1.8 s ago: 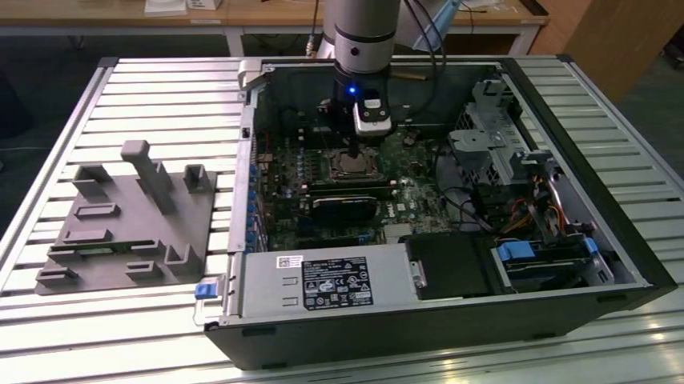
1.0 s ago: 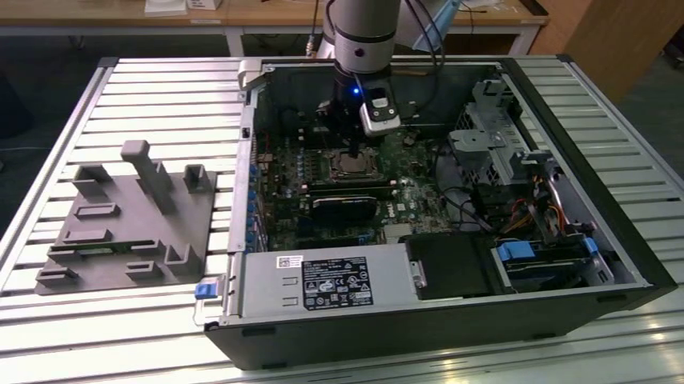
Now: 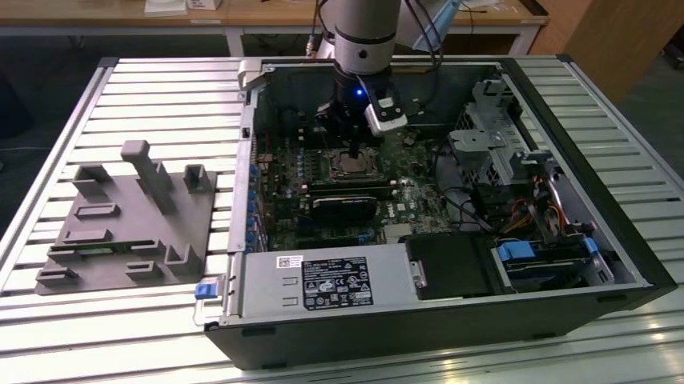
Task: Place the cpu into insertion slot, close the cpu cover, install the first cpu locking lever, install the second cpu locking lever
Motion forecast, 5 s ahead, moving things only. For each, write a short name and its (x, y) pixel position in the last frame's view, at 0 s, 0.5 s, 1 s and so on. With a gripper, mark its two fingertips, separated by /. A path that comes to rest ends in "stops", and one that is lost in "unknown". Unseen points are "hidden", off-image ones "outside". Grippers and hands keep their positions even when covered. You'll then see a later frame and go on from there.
gripper: (354, 161)/(354, 161) (354, 161)/(354, 161) (354, 161)/(353, 161) (353, 161)/(352, 161) (350, 162)/(350, 162) (347, 163)/(347, 163) (345, 164)/(344, 164) (342, 165)/(341, 165) stops

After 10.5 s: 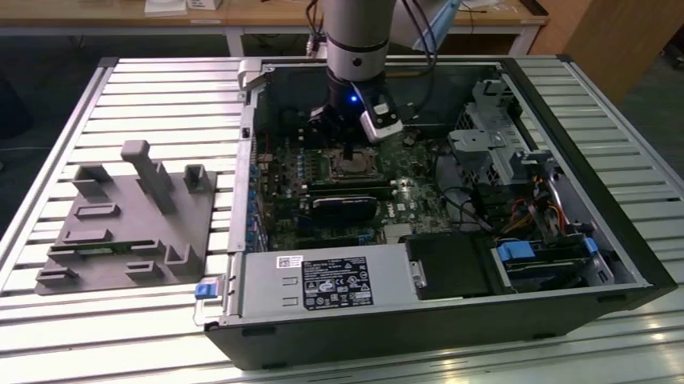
gripper: (348, 162)/(348, 162) (354, 162)/(353, 162) (354, 162)/(354, 162) (354, 160)/(354, 160) (354, 157)/(354, 157) (354, 157)/(354, 157) (354, 157)/(354, 157) (352, 157)/(352, 157) (348, 157)/(348, 157) (342, 158)/(341, 158) (334, 158)/(334, 158)

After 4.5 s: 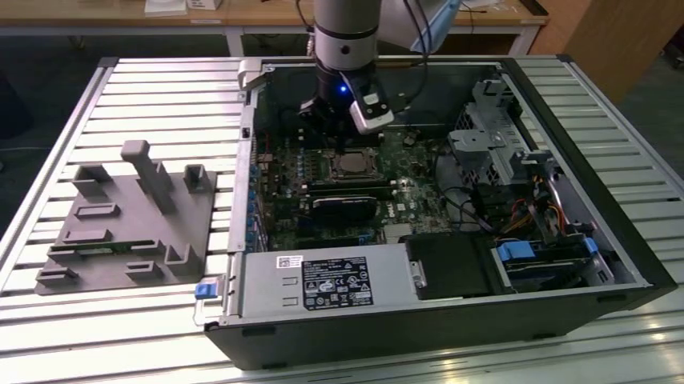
gripper: (342, 158)/(341, 158) (334, 158)/(334, 158) (327, 159)/(327, 159) (322, 159)/(321, 159) (319, 158)/(319, 158) (319, 156)/(319, 156) (319, 154)/(319, 154) (318, 151)/(317, 151) (314, 145)/(314, 145) (312, 140)/(312, 140) (311, 136)/(311, 136)

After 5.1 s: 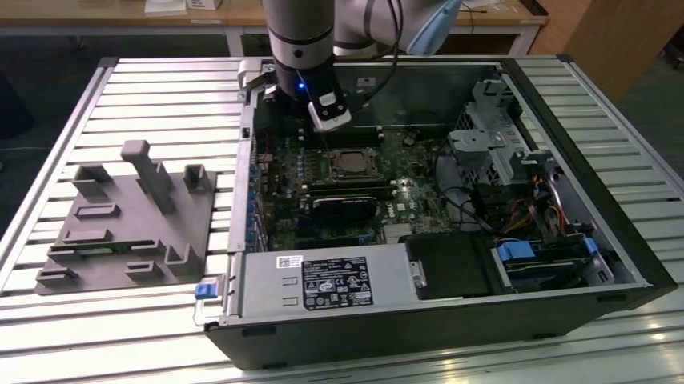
second metal cpu locking lever: (323, 134) (323, 134) (325, 133) (330, 135) (336, 137) (342, 139) (347, 141) stops
gripper: (311, 136)/(311, 136) (311, 136)/(311, 136) (315, 136)/(314, 136) (320, 135)/(320, 135) (326, 135)/(326, 135) (334, 135)/(333, 135) (340, 135)/(340, 135) (341, 136)/(341, 136) (344, 138)/(344, 138) (348, 138)/(348, 138) (351, 139)/(350, 139)

